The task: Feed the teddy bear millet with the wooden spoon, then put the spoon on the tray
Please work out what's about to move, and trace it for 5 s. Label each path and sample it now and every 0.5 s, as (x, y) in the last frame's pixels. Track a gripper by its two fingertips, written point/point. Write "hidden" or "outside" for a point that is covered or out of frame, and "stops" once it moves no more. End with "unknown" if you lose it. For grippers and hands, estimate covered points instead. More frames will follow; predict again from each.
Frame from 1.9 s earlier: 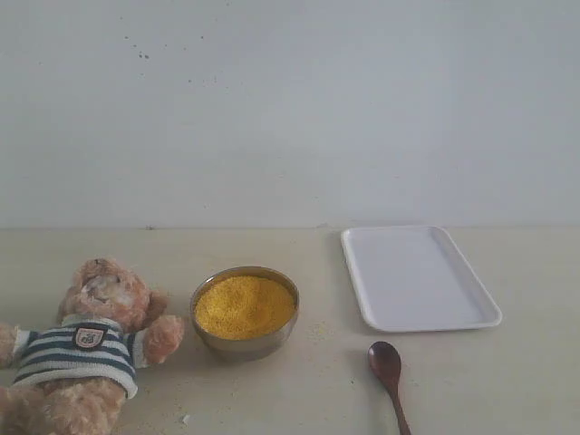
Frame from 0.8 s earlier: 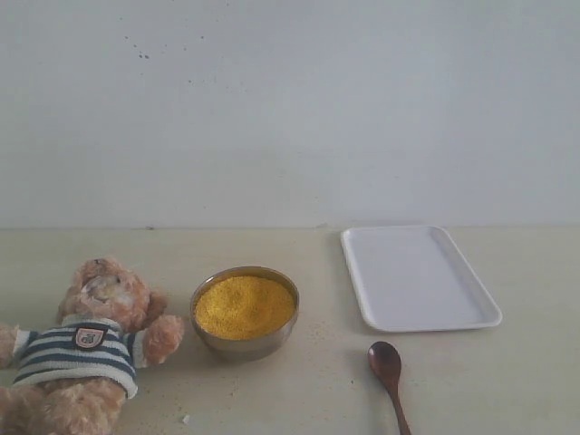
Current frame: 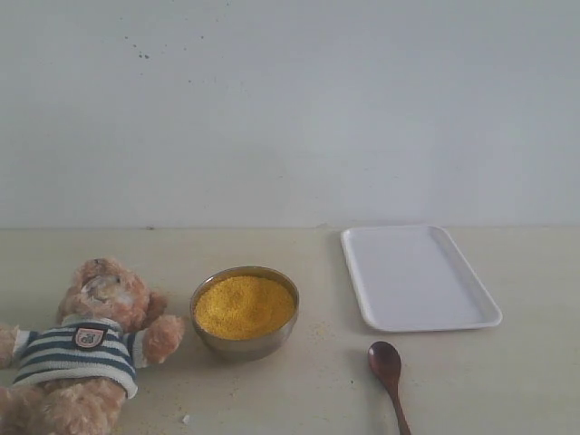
teddy bear in striped sweater: (80, 355) (80, 355) (77, 354) (77, 354) (80, 356) (92, 357) (96, 357) (69, 338) (66, 329) (62, 321) (66, 319)
robot's left gripper: outside outside outside/(69, 346) outside/(70, 370) (4, 381)/(81, 354) (73, 376)/(132, 342) (103, 359)/(125, 344) (72, 342)/(93, 325) (59, 293)/(78, 276) (57, 314)/(77, 297) (60, 323)/(80, 303)

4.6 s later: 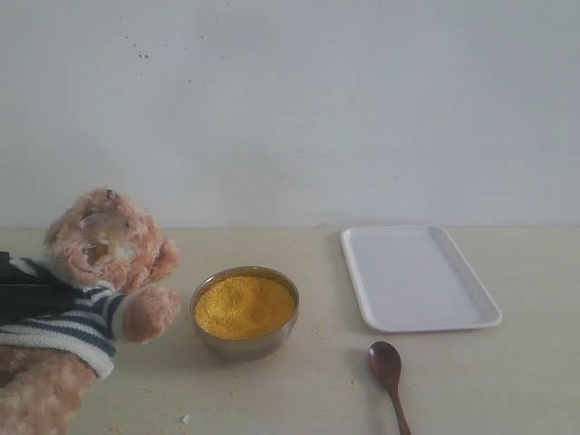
dark wooden spoon: (391, 388) (391, 388) (391, 388) (391, 388) (391, 388) (391, 388) (385, 388) (376, 389) (368, 390) (369, 347) (382, 282)
robot's left gripper: (57, 314)/(77, 297) (67, 329)/(84, 308) (79, 326)/(93, 304) (75, 314)/(89, 294) (75, 318)/(90, 299) (73, 322)/(89, 304) (71, 323)/(87, 305) (70, 324)/(87, 306) (70, 324)/(87, 306) (70, 324)/(87, 306) (59, 320)/(78, 302)
robot's right gripper: outside outside outside outside (529, 392)/(530, 391) outside/(456, 431) outside outside outside outside (419, 359)/(434, 352)

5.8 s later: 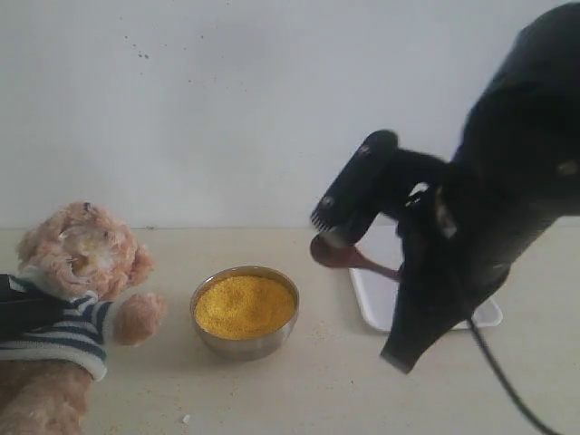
teddy bear in striped sweater: (51, 326) (63, 332) (74, 337) (82, 341) (80, 343) (78, 346) (78, 346) (78, 346) (78, 346) (81, 342) (89, 364)
dark wooden spoon: (366, 264) hidden hidden hidden (295, 254) (276, 279) (279, 312) (273, 317) (281, 317) (292, 312) (259, 303)
robot's left gripper: (41, 326)/(64, 309) (27, 339)/(53, 324) (90, 335)/(105, 318) (91, 335)/(105, 318) (88, 338)/(103, 321) (86, 340)/(102, 324) (85, 340)/(102, 324) (85, 340)/(102, 324) (85, 340)/(102, 324) (87, 340)/(103, 321) (98, 387)/(112, 361)
robot's right gripper: (425, 305)/(434, 289) (344, 306)/(346, 288) (354, 291)/(356, 274) (389, 314)/(390, 296) (337, 268)/(338, 251) (312, 290)/(313, 274) (311, 324)/(314, 308) (295, 338)/(301, 323) (307, 336)/(314, 322) (317, 331)/(325, 318) (355, 308)/(364, 295)

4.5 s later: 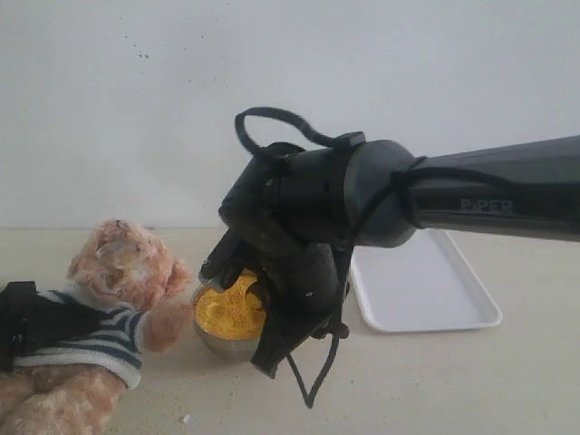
teddy bear in striped sweater: (81, 342) (89, 364) (98, 386) (107, 408) (107, 407) (107, 407) (107, 405) (107, 403) hidden (105, 391) (100, 360)
dark wooden spoon: (292, 312) (259, 303) (227, 294) (195, 285) (195, 299) (198, 304) (196, 302) hidden hidden hidden (347, 199)
robot's left gripper: (87, 340)/(103, 321) (98, 387)/(112, 361) outside/(119, 408) (109, 431)/(119, 399) (109, 430)/(119, 397) (109, 428)/(119, 396) (109, 428)/(119, 396) (109, 424)/(119, 392) (109, 423)/(119, 391) (110, 410)/(119, 377) (108, 379)/(116, 348)
robot's right gripper: (317, 331)/(325, 318) (355, 308)/(364, 295) (341, 283)/(351, 271) (251, 317)/(262, 299) (253, 320)/(260, 299) (249, 311)/(252, 290) (245, 303)/(246, 281) (245, 307)/(245, 285) (247, 307)/(245, 286) (224, 228)/(229, 206) (375, 233)/(387, 220)

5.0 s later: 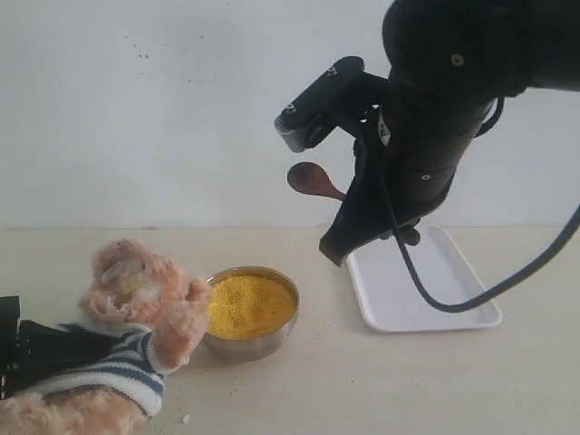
teddy bear in striped sweater: (100, 360) (95, 350) (91, 339) (89, 335) (89, 335) (89, 336) (88, 337) (91, 341) (96, 348) (105, 376) (110, 393)
dark wooden spoon: (347, 199) (317, 234) (287, 269) (271, 298) (268, 317) (275, 316) (273, 297) (275, 288) (285, 294) (256, 238) (233, 219)
robot's left gripper: (108, 379)/(116, 348) (107, 337)/(114, 309) (103, 343)/(111, 315) (95, 353)/(106, 324) (95, 353)/(106, 324) (95, 353)/(106, 324) (93, 355)/(105, 326) (97, 355)/(108, 326) (107, 362)/(116, 333) (106, 408)/(117, 377) (106, 416)/(117, 385)
robot's right gripper: (375, 233)/(387, 220) (363, 281)/(373, 267) (323, 270)/(327, 256) (310, 312)/(313, 297) (297, 334)/(302, 319) (301, 336)/(306, 322) (305, 334)/(313, 320) (282, 299)/(292, 288) (305, 314)/(317, 305) (288, 270)/(302, 263) (240, 247)/(257, 241)

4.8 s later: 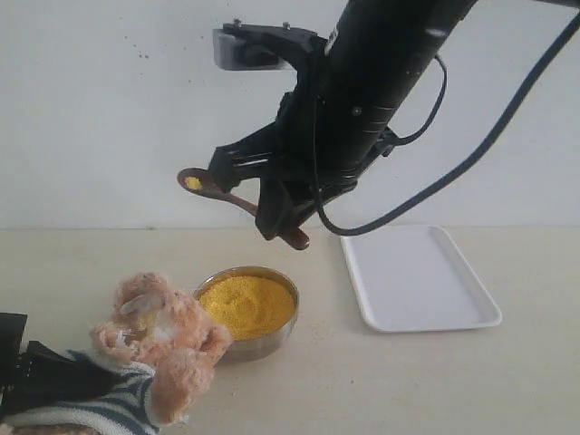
teddy bear in striped sweater: (111, 393) (109, 392) (107, 392) (106, 387) (105, 384) (105, 383) hidden hidden (105, 375) (97, 340) (87, 315)
dark wooden spoon: (238, 205) (224, 240) (210, 276) (208, 323) hidden hidden hidden (161, 232) (287, 260) (309, 255) (299, 259)
robot's left gripper: (106, 417)/(117, 385) (106, 414)/(118, 382) (106, 414)/(118, 382) (107, 409)/(118, 378) (108, 400)/(118, 369) (108, 400)/(118, 369) (108, 400)/(118, 369) (108, 400)/(118, 369) (108, 401)/(118, 369) (108, 352)/(114, 320) (106, 314)/(112, 283)
robot's right gripper: (260, 235)/(276, 230) (230, 273)/(244, 260) (229, 285)/(240, 266) (265, 367)/(273, 347) (245, 338)/(251, 317) (237, 307)/(240, 285) (245, 277)/(248, 256) (203, 248)/(206, 226) (327, 251)/(333, 231) (383, 292)/(389, 275) (321, 281)/(325, 266)

